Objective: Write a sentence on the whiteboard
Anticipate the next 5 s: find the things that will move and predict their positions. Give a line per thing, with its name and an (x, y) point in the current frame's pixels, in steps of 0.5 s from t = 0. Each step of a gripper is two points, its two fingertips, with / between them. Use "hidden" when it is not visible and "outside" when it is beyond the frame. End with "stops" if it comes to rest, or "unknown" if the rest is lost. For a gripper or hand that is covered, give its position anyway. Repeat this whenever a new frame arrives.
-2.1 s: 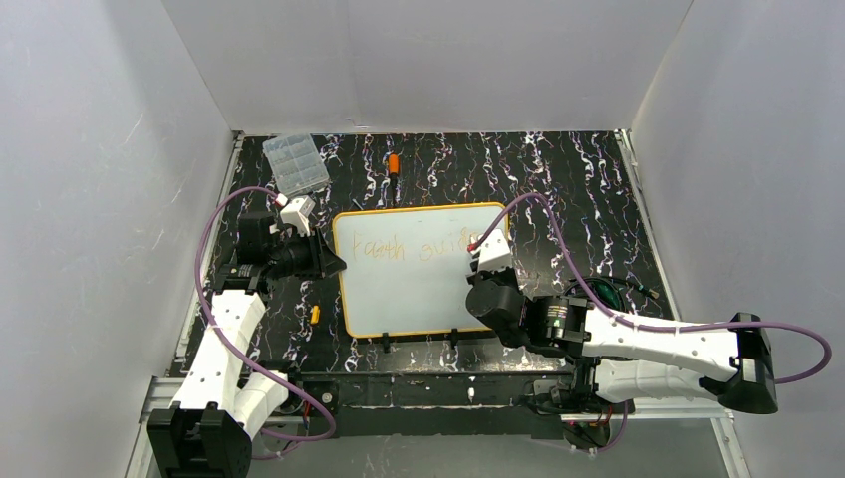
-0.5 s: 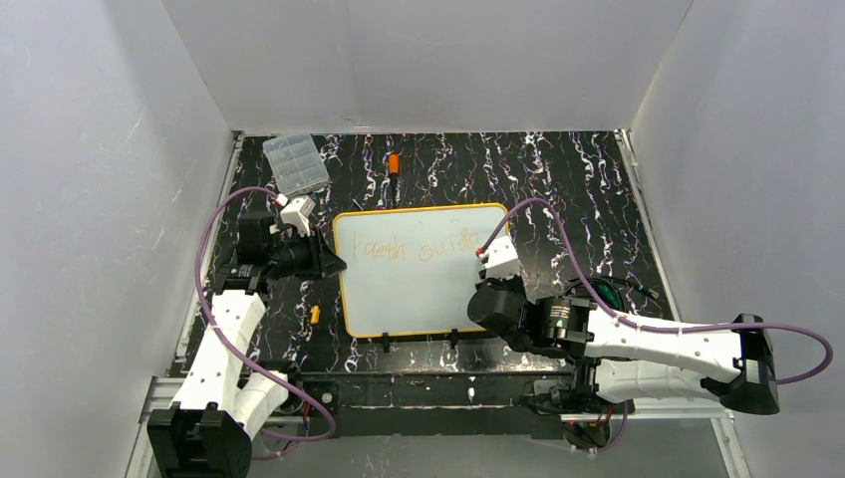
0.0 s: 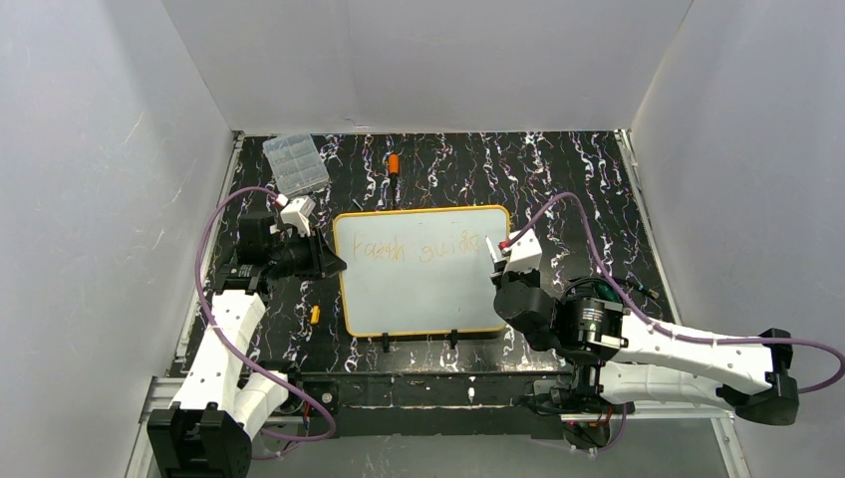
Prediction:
white marker pen: (500, 265) (493, 269) (488, 269) (490, 271) (492, 272) (493, 273) (478, 277) (451, 284) (416, 299) (385, 312) (379, 309)
robot's left gripper: (340, 264)/(346, 264) (340, 264)/(346, 264) (340, 264)/(346, 264) (340, 264)/(346, 264) (340, 264)/(345, 263) (339, 263)/(345, 263) (334, 263)/(344, 262) (314, 239)/(336, 236) (325, 235)/(344, 232) (334, 236)/(349, 234) (343, 237)/(351, 237)
robot's right gripper: (495, 273)/(500, 272) (493, 273)/(498, 271) (494, 273)/(499, 271) (494, 279)/(499, 277) (500, 284)/(505, 283) (495, 286)/(499, 285) (486, 284)/(491, 282) (450, 292)/(454, 289) (393, 321)/(396, 318) (381, 318)/(385, 315) (377, 314)/(381, 312)

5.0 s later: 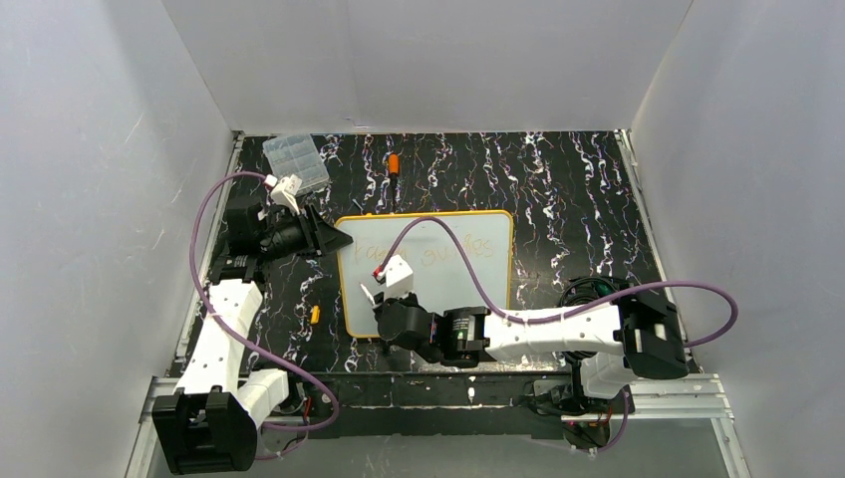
robot's right gripper: (377, 315)/(381, 312) (378, 318)/(382, 315) (385, 321)/(389, 319) (382, 322)/(387, 320) (388, 316)/(393, 313) (387, 322)/(391, 320) (378, 335)/(383, 333) (388, 323)/(393, 321) (395, 317)/(399, 315) stops

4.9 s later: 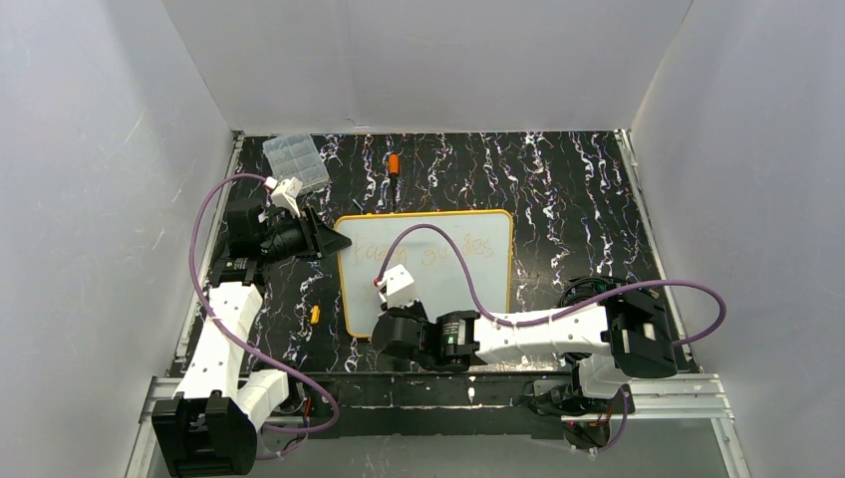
white marker pen: (383, 316) (385, 317) (380, 314) (388, 314) (391, 315) (391, 317) (392, 318) (395, 317) stops
robot's right gripper: (395, 321)/(399, 319) (400, 319)/(404, 317) (396, 314)/(400, 312) (395, 314)/(399, 312) (402, 315)/(406, 312) (403, 316)/(408, 314) (406, 321)/(411, 319) (409, 315)/(414, 313) (410, 313)/(414, 311) (409, 319)/(413, 316) (412, 323)/(416, 321)

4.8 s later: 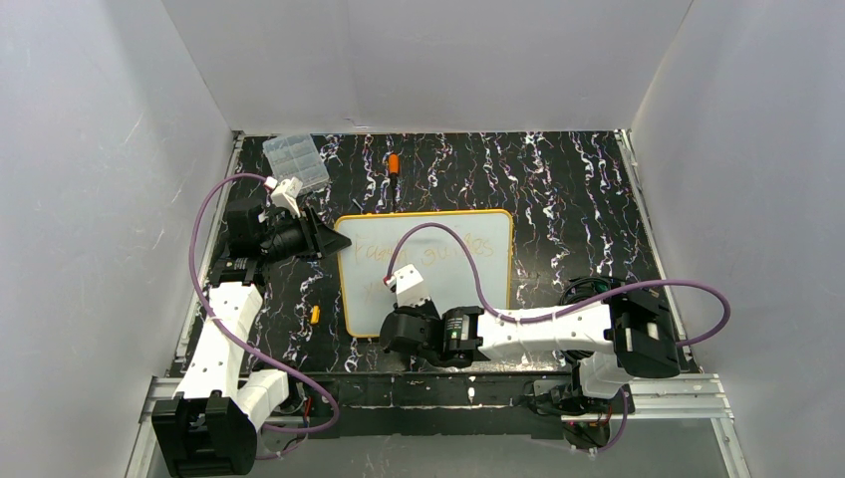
white marker pen: (400, 318) (403, 315) (405, 313) (405, 312) (405, 310) (407, 316) (405, 316) (407, 311) (409, 310) (414, 310) (423, 309)
robot's right gripper: (412, 323)/(417, 321) (414, 315)/(418, 313) (414, 309)/(418, 307) (412, 310)/(417, 308) (415, 314)/(419, 312) (418, 327)/(422, 325) (418, 325)/(422, 323) (418, 318)/(422, 316) (419, 316)/(423, 314) (420, 315)/(425, 313) (432, 316)/(437, 314)

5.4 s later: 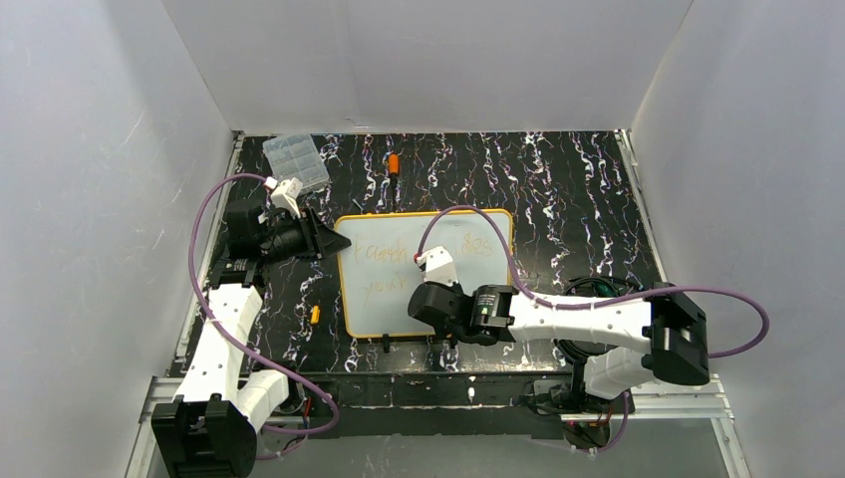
white marker pen: (430, 309) (433, 312) (435, 314) (438, 317) (441, 319) (442, 318) (443, 310) (446, 310) (449, 313) stops
robot's right gripper: (437, 313)/(441, 311) (434, 320)/(438, 318) (439, 329)/(444, 327) (441, 318)/(446, 316) (443, 325)/(447, 323) (448, 328)/(452, 326) (448, 315)/(453, 313) (450, 310)/(454, 308) (456, 320)/(460, 318) stops

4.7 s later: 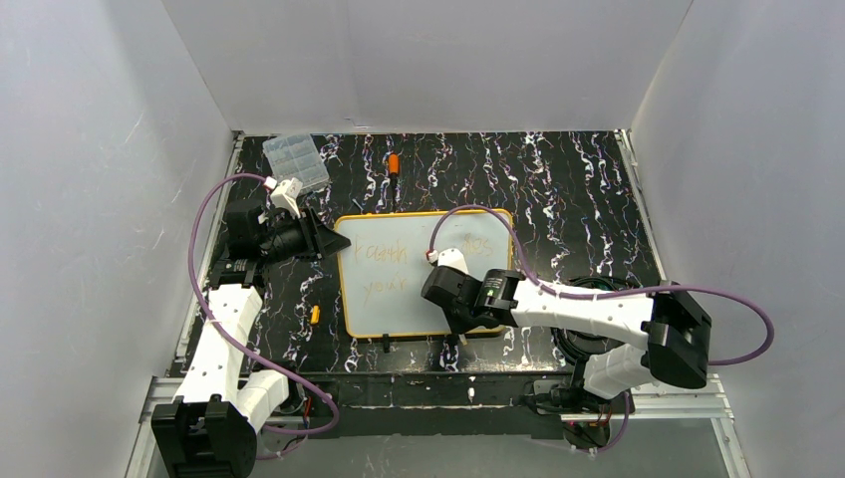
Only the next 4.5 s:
robot's right gripper: (454, 322)/(458, 320) (456, 328)/(460, 326) (458, 319)/(462, 317) (460, 325)/(465, 323) (463, 324)/(467, 323) (462, 317)/(467, 315) (464, 322)/(468, 320) (469, 325)/(473, 323) (473, 315)/(478, 314) (470, 322)/(474, 320)

